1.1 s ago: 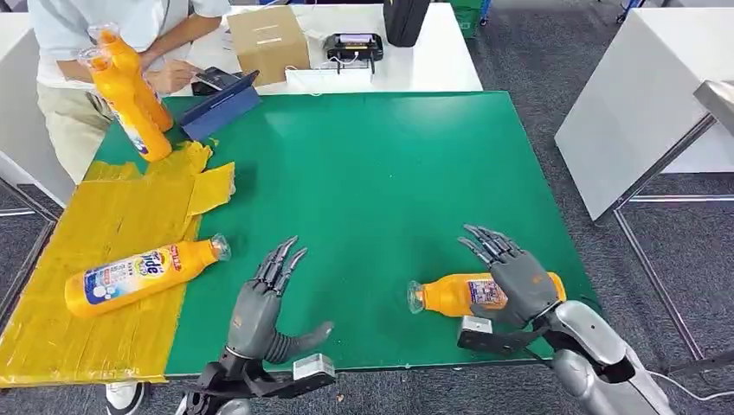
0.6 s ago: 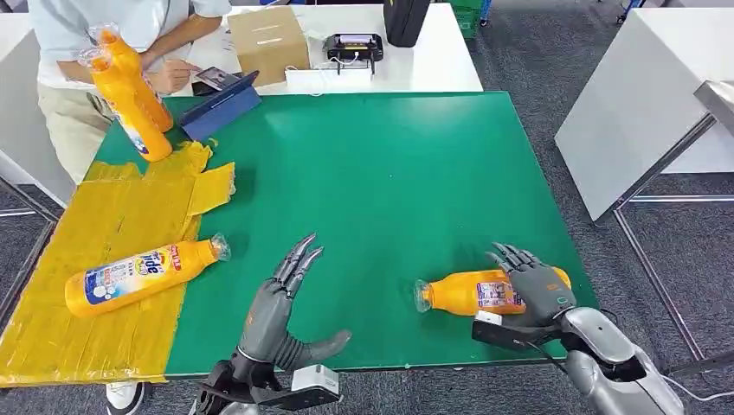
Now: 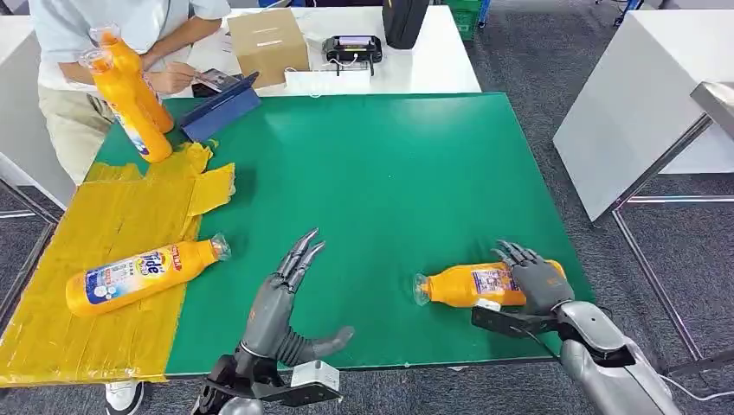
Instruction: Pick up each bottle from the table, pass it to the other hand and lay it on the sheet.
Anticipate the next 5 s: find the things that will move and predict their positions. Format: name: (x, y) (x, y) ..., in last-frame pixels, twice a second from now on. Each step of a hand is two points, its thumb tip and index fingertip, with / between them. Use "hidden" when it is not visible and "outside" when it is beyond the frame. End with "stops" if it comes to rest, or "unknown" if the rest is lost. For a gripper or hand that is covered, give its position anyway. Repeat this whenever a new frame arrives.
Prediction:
orange detergent bottle: (492, 284) (490, 268) (478, 273) (437, 230) (399, 242) (318, 292) (310, 293) (315, 292) (305, 279) (252, 261) (193, 243)
left robot hand: (352, 330)/(325, 243) (359, 329)/(331, 241) (360, 335)/(336, 245) (359, 342)/(334, 250) (358, 338)/(330, 244) (341, 317)/(309, 226) (340, 307)/(307, 234) (346, 305)/(300, 255) (342, 290)/(297, 235) (311, 267)/(274, 221) (260, 241)/(241, 200)
right robot hand: (498, 310)/(493, 249) (489, 291)/(490, 246) (482, 297)/(478, 250) (437, 265)/(453, 212) (390, 274)/(417, 228) (319, 332)/(337, 281) (309, 332)/(332, 290) (312, 332)/(335, 289) (303, 332)/(325, 255) (329, 308)/(360, 217) (352, 290)/(399, 198)

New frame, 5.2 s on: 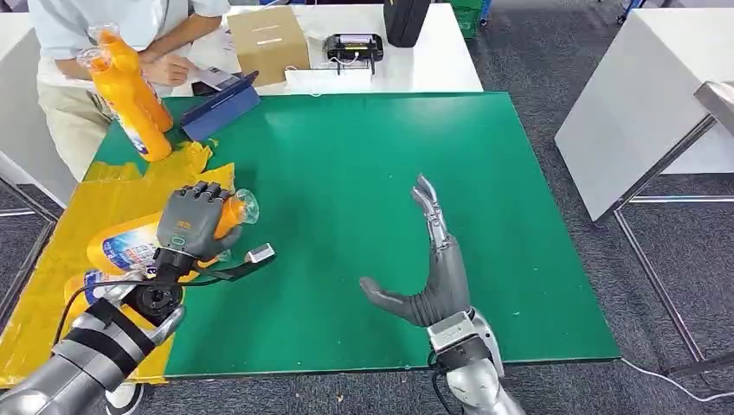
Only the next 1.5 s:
orange detergent bottle: (169, 235) (140, 237) (156, 248) (158, 235)
orange detergent bottle: (142, 275) (142, 277) (126, 305) (134, 292)
left robot hand: (240, 230)/(227, 191) (220, 237)/(205, 197) (227, 260)/(225, 201) (243, 252)/(236, 191)
human hand on the left: (186, 62)/(195, 68) (190, 58)/(205, 63) (186, 61)/(197, 70) (72, 144)/(64, 162)

